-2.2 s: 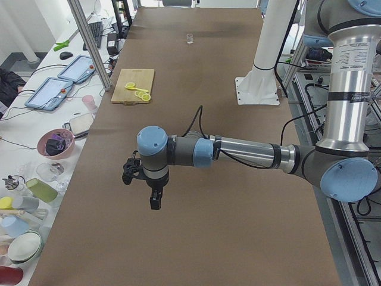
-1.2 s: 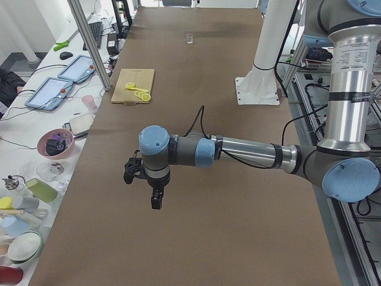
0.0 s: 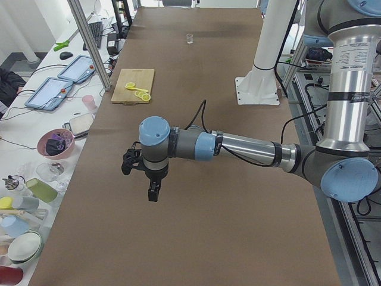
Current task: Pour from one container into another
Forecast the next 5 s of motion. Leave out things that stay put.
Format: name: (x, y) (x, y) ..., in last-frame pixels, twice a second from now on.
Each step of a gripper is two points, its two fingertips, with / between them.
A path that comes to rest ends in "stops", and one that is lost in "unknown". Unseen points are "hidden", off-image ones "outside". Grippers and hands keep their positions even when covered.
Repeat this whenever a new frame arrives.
robot's left gripper: (155, 199)/(160, 178) (148, 192)/(154, 171) (140, 183)/(147, 163) (141, 173)/(147, 153) (150, 157)/(156, 139) (155, 143)/(160, 127) (158, 139)/(163, 124) (161, 135)/(166, 121) (162, 135)/(167, 121) (162, 138)/(167, 124) (166, 141)/(170, 127)

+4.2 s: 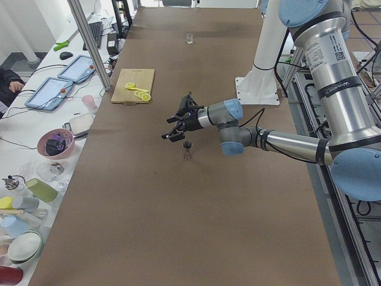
robot's left gripper: (162, 137)/(167, 122) (164, 140)/(169, 126) (167, 142)/(172, 128) (171, 146)/(174, 132) (176, 145)/(178, 132) (181, 147)/(184, 133) (182, 150)/(184, 136) (182, 152)/(184, 138) (182, 154)/(185, 140) (183, 155)/(186, 142) (185, 156)/(187, 143)
robot's right gripper: (198, 4)/outside (197, 4)/outside (194, 6)/(191, 2) (191, 12)/(188, 10) (191, 19)/(188, 17) (191, 26)/(186, 25) (191, 27)/(185, 26) (193, 28)/(185, 28) (191, 33)/(181, 32) (193, 33)/(183, 32) (193, 35)/(183, 35)

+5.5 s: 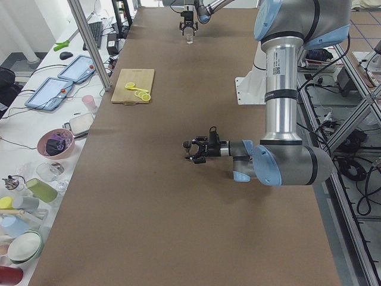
steel jigger: (188, 151) (188, 151) (188, 151) (188, 151) (188, 151) (188, 151) (187, 151) (187, 150) (187, 149) (187, 145) (187, 140)
robot's left gripper: (185, 157)/(187, 144) (185, 156)/(187, 143) (185, 156)/(187, 144) (185, 155)/(186, 145) (184, 155)/(186, 145) (184, 154)/(186, 146) (184, 153)/(185, 147) (184, 153)/(185, 148) (184, 152)/(184, 149) (184, 149)/(185, 146) (184, 142)/(185, 139)

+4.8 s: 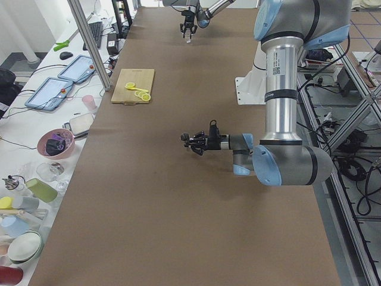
steel jigger: (186, 142) (187, 136) (188, 129) (189, 123) (190, 115) (188, 103) (186, 92) (177, 86) hidden hidden hidden
small clear glass cup: (188, 38) (184, 35) (180, 32) (180, 32) (180, 32) (180, 32) (180, 32) (183, 32) (183, 33) (183, 35) (182, 37)
robot's left gripper: (184, 145)/(185, 142) (185, 139)/(185, 136) (186, 131)/(187, 128) (187, 124)/(188, 121) (189, 120)/(190, 117) (189, 109)/(190, 106) (185, 96)/(187, 94) (176, 90)/(179, 89) (167, 86)/(170, 85) (165, 78)/(168, 77) (170, 72)/(173, 72)
robot's right gripper: (190, 40)/(184, 40) (187, 37)/(181, 36) (182, 35)/(176, 34) (180, 35)/(174, 34) (183, 35)/(176, 34) (183, 35)/(177, 34) (182, 35)/(176, 33) (186, 37)/(179, 35) (184, 36)/(178, 34) (185, 37)/(179, 35) (185, 41)/(178, 39)

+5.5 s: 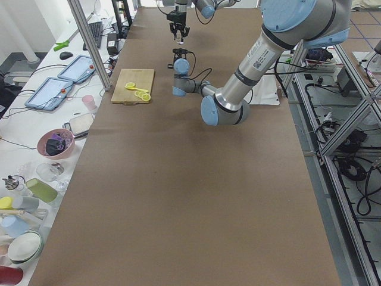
small clear glass cup: (180, 39) (180, 42) (180, 44) (180, 45) stops
robot's right gripper: (182, 44)/(176, 42) (182, 47)/(176, 45) (183, 49)/(176, 47) (184, 50)/(177, 49) (185, 52)/(178, 51) stops

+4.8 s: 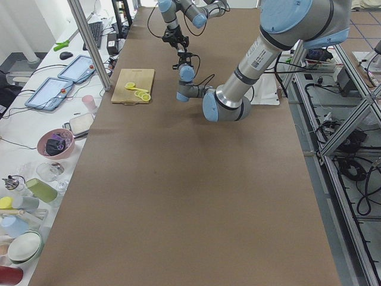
small clear glass cup: (182, 48) (182, 48) (182, 48) (183, 48) (183, 48) (184, 48) (184, 48) (183, 45) (183, 42) (182, 38) (181, 33)
robot's right gripper: (186, 53)/(180, 53) (186, 53)/(179, 54) (187, 52)/(180, 53) (187, 51)/(181, 52) (188, 51)/(181, 51) (188, 51)/(181, 51) (188, 50)/(182, 50) (190, 48)/(183, 49) (188, 47)/(181, 48) (185, 41)/(178, 41) (183, 37)/(177, 37)

